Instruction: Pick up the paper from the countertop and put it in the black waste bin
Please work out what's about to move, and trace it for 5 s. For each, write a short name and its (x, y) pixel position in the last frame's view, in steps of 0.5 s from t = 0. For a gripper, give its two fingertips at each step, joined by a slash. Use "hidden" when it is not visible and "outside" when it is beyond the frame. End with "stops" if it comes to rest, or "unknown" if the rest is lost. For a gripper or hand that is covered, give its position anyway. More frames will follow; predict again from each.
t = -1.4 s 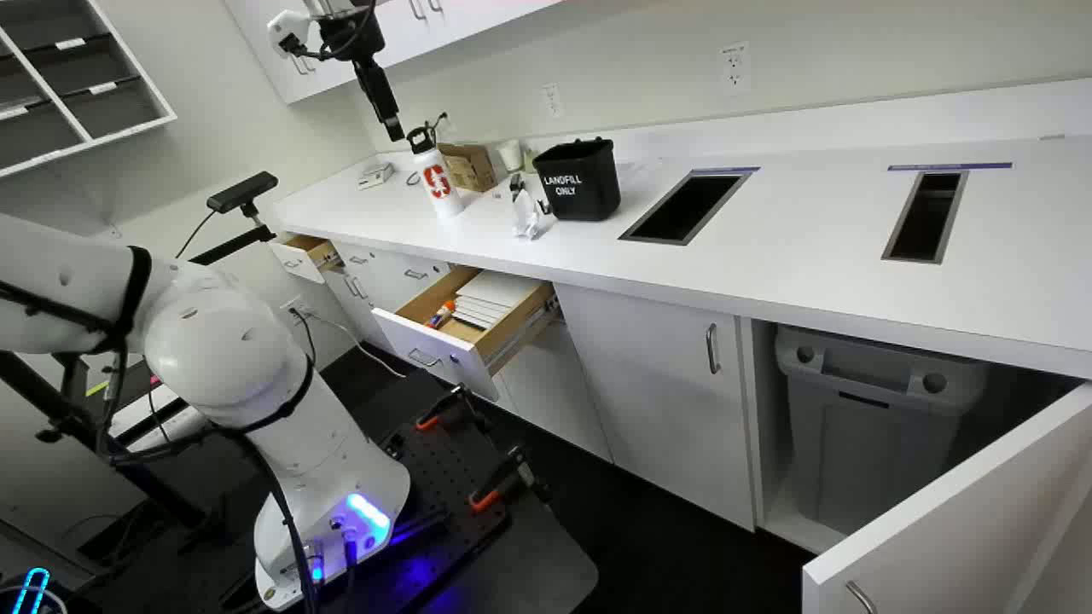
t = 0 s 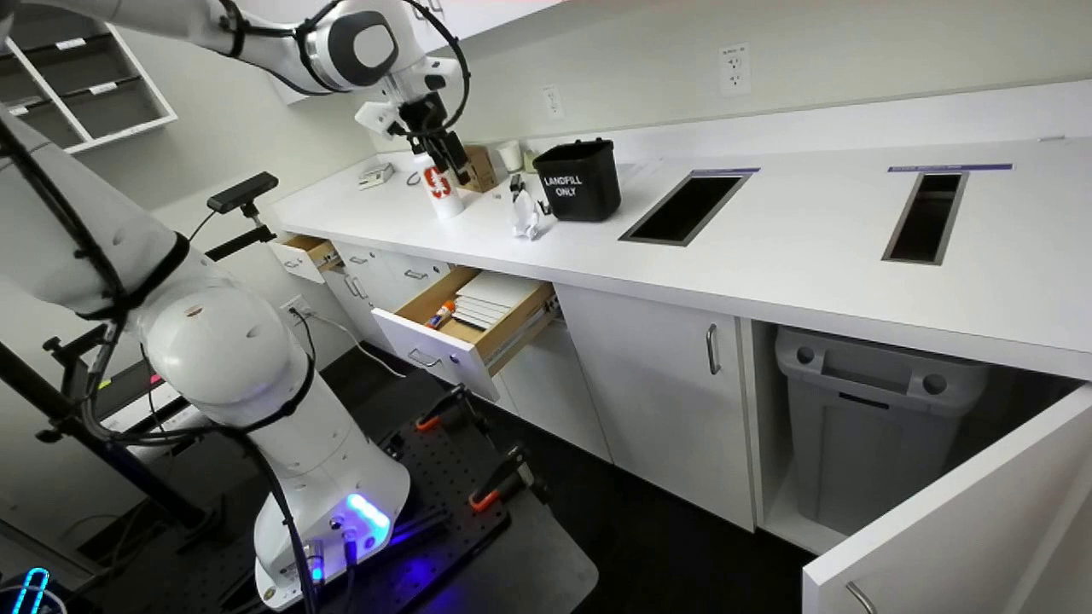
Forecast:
crumpled white paper: (527, 215) (527, 215) (527, 215) (527, 215) (524, 215) (519, 214) (514, 213) (503, 176) (501, 133) (518, 131) (541, 125)
gripper: (467, 182)/(446, 171) (478, 202)/(457, 193) (503, 200)/(479, 193) (527, 203)/(501, 199) (538, 203)/(511, 203) (535, 211)/(523, 212) (527, 206)/(526, 206) (517, 164)/(516, 164) (514, 113)/(513, 113) (526, 113)/(525, 114) (546, 105)/(545, 106)

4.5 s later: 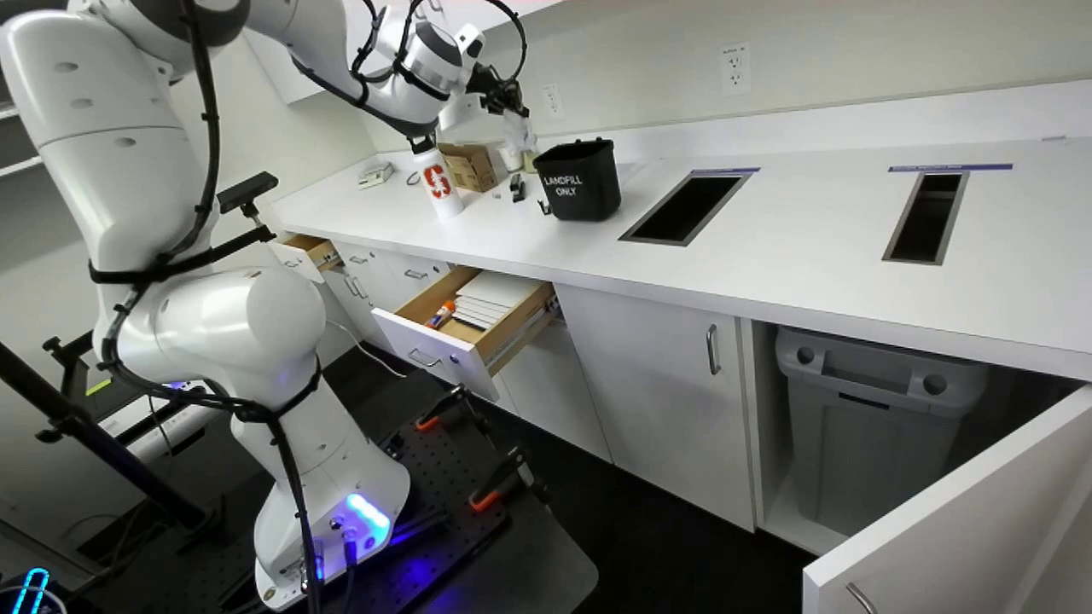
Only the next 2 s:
crumpled white paper: (517, 131) (540, 126) (568, 131) (580, 164) (580, 165)
gripper: (526, 113)/(525, 114) (543, 107)/(541, 108) (576, 110)/(575, 110) (581, 111)/(572, 115) (566, 93)/(547, 103)

